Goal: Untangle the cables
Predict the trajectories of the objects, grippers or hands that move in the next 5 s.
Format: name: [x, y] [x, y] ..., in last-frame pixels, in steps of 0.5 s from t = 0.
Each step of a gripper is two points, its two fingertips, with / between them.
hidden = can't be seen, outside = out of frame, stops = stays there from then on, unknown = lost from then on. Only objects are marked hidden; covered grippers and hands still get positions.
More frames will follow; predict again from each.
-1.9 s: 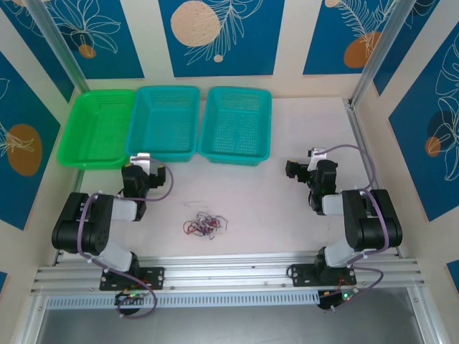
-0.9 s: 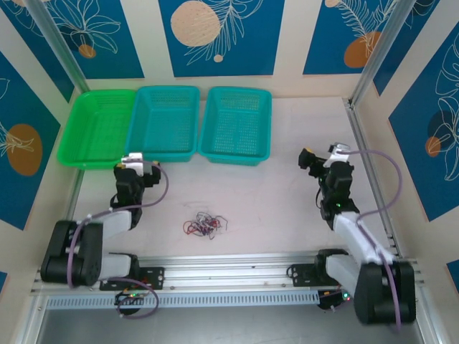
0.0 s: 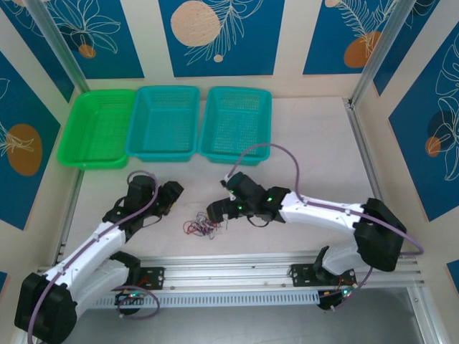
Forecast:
white cable: [206, 223] [206, 223] [215, 217] [242, 214] [246, 207] [244, 203] [245, 202] [263, 198] [286, 195] [285, 188] [268, 179]
white cable: [204, 225] [204, 225] [214, 219] [241, 216] [244, 208] [243, 205] [244, 204] [261, 200] [284, 199] [282, 193] [266, 186]
white cable: [207, 225] [207, 225] [216, 219] [243, 216] [247, 208] [245, 205] [246, 204] [263, 200] [285, 199] [283, 193] [268, 186]
red cable bundle: [202, 226] [202, 226] [210, 219] [237, 215] [241, 208] [242, 205] [244, 205] [260, 200] [282, 200] [280, 196] [262, 192]
dark blue cable bundle: [207, 225] [207, 225] [216, 219] [244, 217] [248, 209] [247, 205] [248, 204] [263, 200] [282, 199] [278, 195] [263, 190]
robot's left gripper: [176, 199]/[182, 189] [187, 213]/[191, 203] [177, 195]/[177, 195] [140, 190]/[140, 190] [159, 190]/[171, 187] [210, 195]/[219, 207] [232, 212]/[234, 215] [204, 194]/[204, 194] [180, 197]/[180, 197] [192, 201]/[201, 206] [213, 182]/[228, 200]
robot's right gripper: [212, 211]/[234, 203] [200, 216]/[221, 205] [204, 215]/[217, 208] [245, 205]/[251, 205] [244, 196]/[245, 196] [241, 194]/[243, 194] [242, 195]/[243, 194] [254, 190]/[257, 191] [287, 192]/[292, 195] [280, 188]/[281, 189] [265, 183]/[267, 183]

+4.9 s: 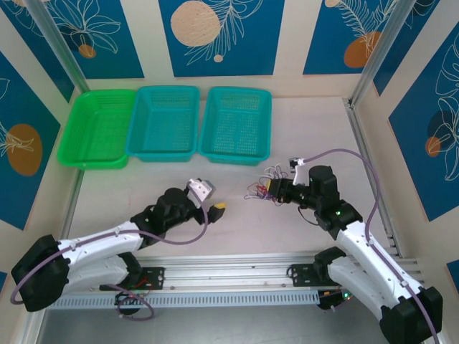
white cable: [270, 179] [263, 179] [257, 179] [234, 176] [207, 171] [185, 178] [166, 144] [141, 118] [113, 118] [91, 119] [96, 126]
white cable: [266, 186] [263, 187] [261, 188] [271, 192] [285, 198] stops
white cable: [268, 186] [266, 186] [263, 187] [273, 192] [287, 198] stops
red cable bundle: [263, 191] [259, 193] [255, 194] [268, 197] [286, 200] stops
dark blue cable bundle: [263, 189] [261, 191] [258, 192] [269, 196] [283, 200] stops
robot's left gripper: [209, 188]/[224, 204] [225, 172]/[239, 193] [239, 172]/[241, 175] [230, 180]/[230, 180] [196, 168]/[196, 168] [181, 170]/[181, 170] [173, 169]/[173, 169] [126, 64]/[126, 64] [59, 3]/[59, 3] [20, 21]/[20, 21] [58, 62]/[58, 62]
robot's right gripper: [268, 182]/[269, 182] [260, 185]/[262, 184] [255, 189]/[257, 188] [267, 178]/[272, 179] [293, 190]/[301, 195] [281, 169]/[299, 178] [264, 178]/[284, 184] [264, 162]/[284, 170] [255, 151]/[276, 160] [253, 150]/[275, 160] [249, 151]/[270, 160]

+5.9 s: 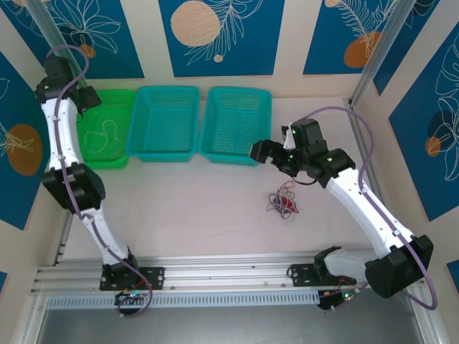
white cable: [284, 200] [284, 200] [284, 200] [284, 200] [284, 200] [285, 199] [282, 196] [269, 187] [250, 174] [217, 184] [240, 195]
white cable: [286, 201] [286, 201] [286, 201] [286, 201] [286, 201] [286, 201] [281, 200] [272, 200] [268, 201] [270, 194] [263, 180]
red cable bundle: [288, 201] [288, 201] [288, 201] [288, 201] [288, 201] [288, 201] [281, 202] [271, 204] [270, 206] [271, 197] [262, 180]
dark blue cable bundle: [281, 204] [281, 204] [281, 204] [281, 204] [281, 204] [281, 204] [278, 203] [270, 202] [264, 202] [268, 200] [261, 187]
robot's left gripper: [71, 112]/[93, 102] [149, 125]/[170, 124] [189, 170]/[206, 176] [224, 192]/[229, 219] [277, 188]/[276, 211] [290, 191]/[290, 203] [289, 195]/[289, 195] [274, 179]/[274, 179] [240, 156]/[240, 156] [173, 158]/[173, 158] [165, 202]/[178, 203]
robot's right gripper: [253, 153]/[275, 162] [279, 176]/[300, 190] [281, 192]/[281, 192] [282, 177]/[289, 183] [301, 199]/[310, 212] [302, 197]/[311, 213] [299, 195]/[308, 210] [266, 190]/[278, 202] [256, 195]/[271, 204] [274, 198]/[274, 198] [263, 177]/[263, 177]

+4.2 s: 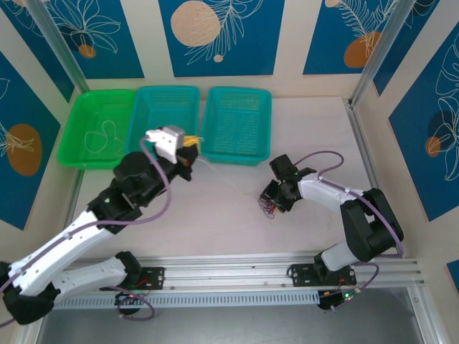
white cable: [209, 162] [222, 199] [252, 191] [257, 188] [256, 185] [246, 186] [212, 175] [166, 152] [119, 129] [105, 145] [105, 145]
white cable: [270, 202] [270, 188] [257, 174] [257, 167] [258, 167] [283, 179] [299, 186] [298, 183] [297, 181] [297, 180] [284, 183]
red cable bundle: [271, 205] [271, 192] [257, 171] [257, 164] [257, 165] [282, 179] [299, 187] [298, 185] [298, 183] [298, 183] [285, 185]
dark blue cable bundle: [268, 205] [268, 196] [256, 181] [256, 176] [258, 176] [281, 186] [296, 191] [295, 189] [294, 187] [294, 186] [281, 189]
robot's left gripper: [198, 139]/[198, 139] [170, 192]/[172, 192] [183, 193]/[195, 198] [239, 195]/[247, 208] [252, 184]/[257, 187] [248, 181]/[248, 181] [209, 168]/[209, 168] [155, 100]/[155, 100] [94, 72]/[94, 72] [82, 98]/[99, 91] [124, 98]/[141, 95]
robot's right gripper: [266, 199]/[276, 205] [271, 189]/[271, 189] [259, 173]/[259, 173] [259, 168]/[260, 168] [257, 168]/[258, 168] [279, 174]/[280, 175] [311, 185]/[313, 188] [302, 182]/[304, 184] [299, 176]/[301, 179] [299, 177]/[302, 179] [285, 180]/[287, 182]

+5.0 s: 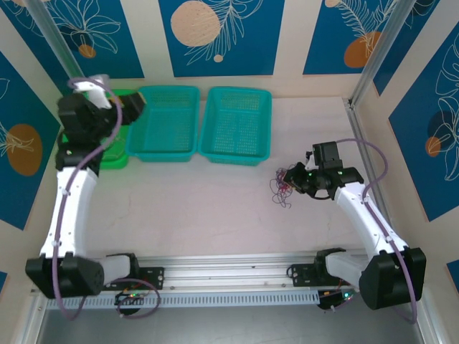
white cable: [284, 183] [237, 212] [232, 217] [232, 218] [231, 218] [231, 218] [231, 218] [231, 218] [243, 204] [283, 177] [276, 159]
red cable bundle: [285, 185] [236, 212] [232, 217] [231, 218] [230, 220] [230, 219] [228, 218] [228, 218] [222, 216] [207, 214] [199, 211]
dark blue cable bundle: [281, 189] [239, 216] [233, 224] [232, 226] [232, 228] [233, 227] [232, 226] [232, 226] [229, 224] [219, 222] [212, 222]
robot's left gripper: [123, 98]/[139, 94] [205, 162]/[217, 169] [209, 188]/[222, 194] [226, 209]/[232, 211] [224, 215]/[224, 215] [222, 215]/[222, 215] [220, 215]/[220, 215] [220, 215]/[220, 215] [216, 214]/[216, 214] [198, 211]/[198, 211] [185, 206]/[197, 209]
robot's right gripper: [285, 180]/[287, 182] [239, 198]/[250, 201] [243, 197]/[254, 199] [243, 211]/[252, 212] [237, 211]/[245, 212] [233, 209]/[240, 210] [235, 211]/[241, 212] [232, 207]/[239, 208] [242, 201]/[242, 201] [317, 172]/[317, 173] [291, 152]/[291, 152]

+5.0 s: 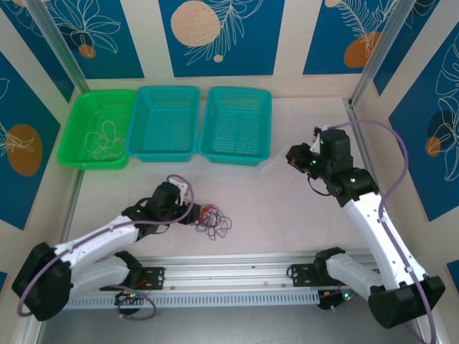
white cable: [276, 159] [240, 150] [227, 158] [203, 142] [166, 123] [123, 123] [106, 136] stops
red cable bundle: [199, 211] [199, 211] [199, 211] [199, 211] [199, 211] [199, 211] [199, 211] [199, 211] [199, 211] [194, 209] [184, 204]
dark blue cable bundle: [212, 222] [212, 222] [212, 222] [212, 222] [212, 222] [212, 222] [212, 222] [212, 222] [212, 222] [208, 219] [198, 209]
robot's left gripper: [185, 206]/[197, 208] [201, 167]/[216, 183] [218, 157]/[229, 177] [213, 161]/[213, 161] [153, 109]/[153, 109] [95, 104]/[95, 104] [78, 120]/[100, 112] [123, 126]/[141, 120] [177, 199]/[191, 196] [182, 203]/[187, 202] [185, 198]/[185, 198]
robot's right gripper: [290, 152]/[290, 152] [249, 137]/[249, 137] [235, 145]/[235, 145] [235, 148]/[242, 146] [217, 161]/[225, 156] [215, 158]/[228, 153] [216, 158]/[230, 153] [214, 162]/[230, 160] [203, 177]/[219, 175] [206, 193]/[222, 191] [207, 209]/[218, 205]

